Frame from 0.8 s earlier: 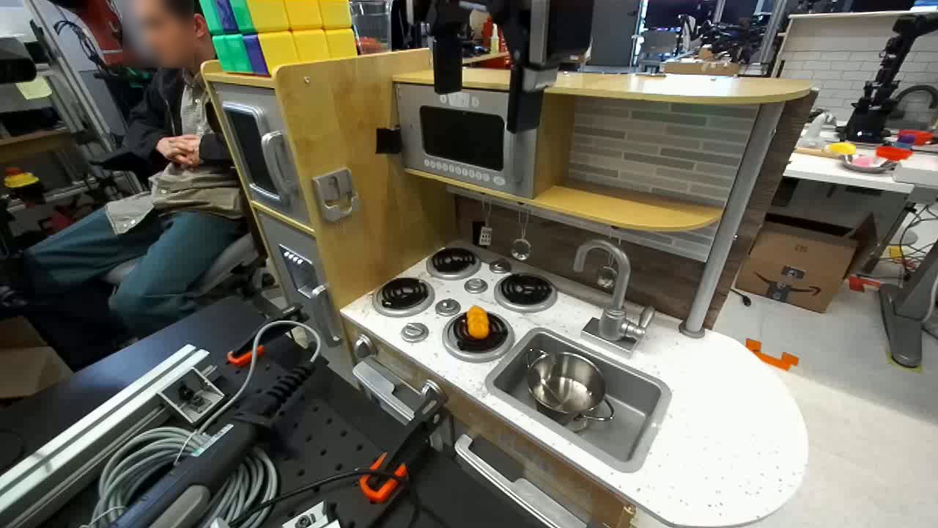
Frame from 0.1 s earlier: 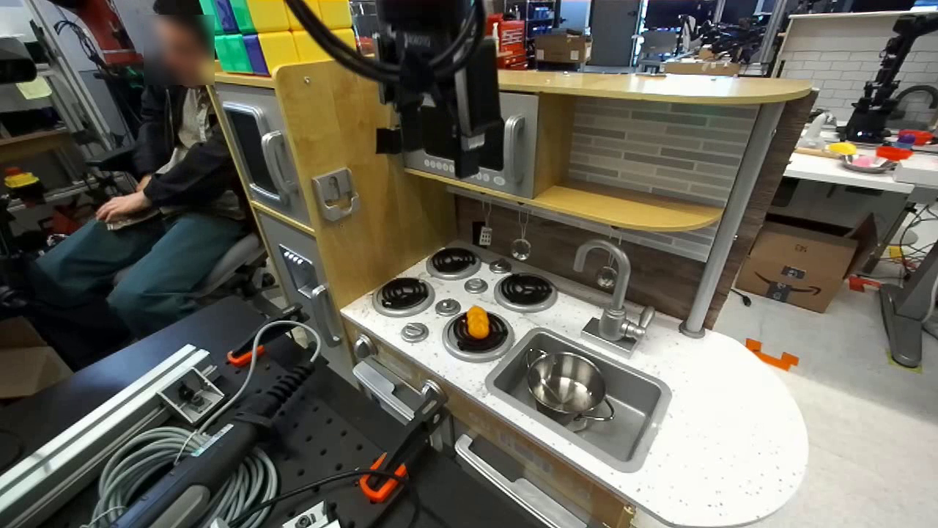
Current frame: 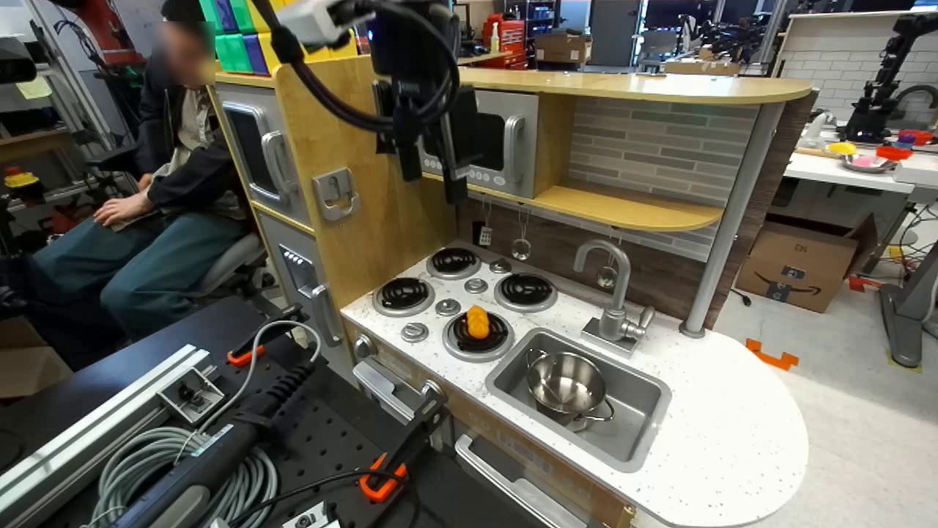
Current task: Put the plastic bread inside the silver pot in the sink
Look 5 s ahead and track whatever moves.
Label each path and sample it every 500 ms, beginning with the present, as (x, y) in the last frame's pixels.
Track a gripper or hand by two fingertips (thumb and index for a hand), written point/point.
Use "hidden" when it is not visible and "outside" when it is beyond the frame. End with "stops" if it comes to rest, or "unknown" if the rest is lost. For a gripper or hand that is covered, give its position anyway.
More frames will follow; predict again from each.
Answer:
orange plastic bread: (478, 323) (478, 323) (478, 323) (478, 323) (478, 323) (478, 323) (478, 323) (479, 323) (485, 321) (498, 319) (529, 331)
human hand on the left: (148, 179)/(141, 188) outside outside outside outside outside outside outside (123, 130)/(121, 147) (138, 136)/(130, 150) (147, 138)/(135, 153)
human hand on the right: (110, 202)/(94, 217) (115, 207)/(99, 218) (108, 213)/(92, 225) (109, 213)/(94, 225) (112, 210)/(98, 224) (117, 204)/(102, 220) (122, 196)/(108, 213) (126, 190)/(114, 205) (133, 177)/(121, 192) (143, 153)/(131, 169) (149, 139)/(136, 155)
gripper: (458, 201)/(416, 181) (479, 300)/(449, 285) (475, 325)/(447, 314) (526, 314)/(478, 304) (526, 316)/(473, 307) (519, 300)/(473, 295) (494, 317)/(456, 312) (508, 326)/(470, 317) (491, 330)/(466, 323) (496, 329)/(484, 326) (546, 337)/(533, 332)

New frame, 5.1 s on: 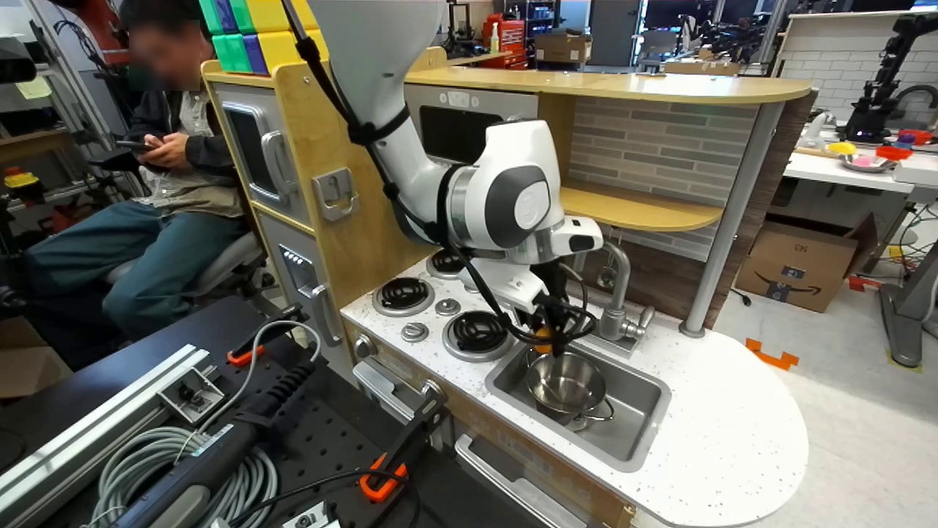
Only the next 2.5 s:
orange plastic bread: (544, 340) (535, 367) (536, 362) (544, 379) (548, 389) (549, 390)
gripper: (559, 355)/(546, 349) (549, 403)/(540, 393) (547, 378)/(542, 368) (553, 398)/(549, 386) (554, 410)/(548, 391) (581, 385)/(564, 348)

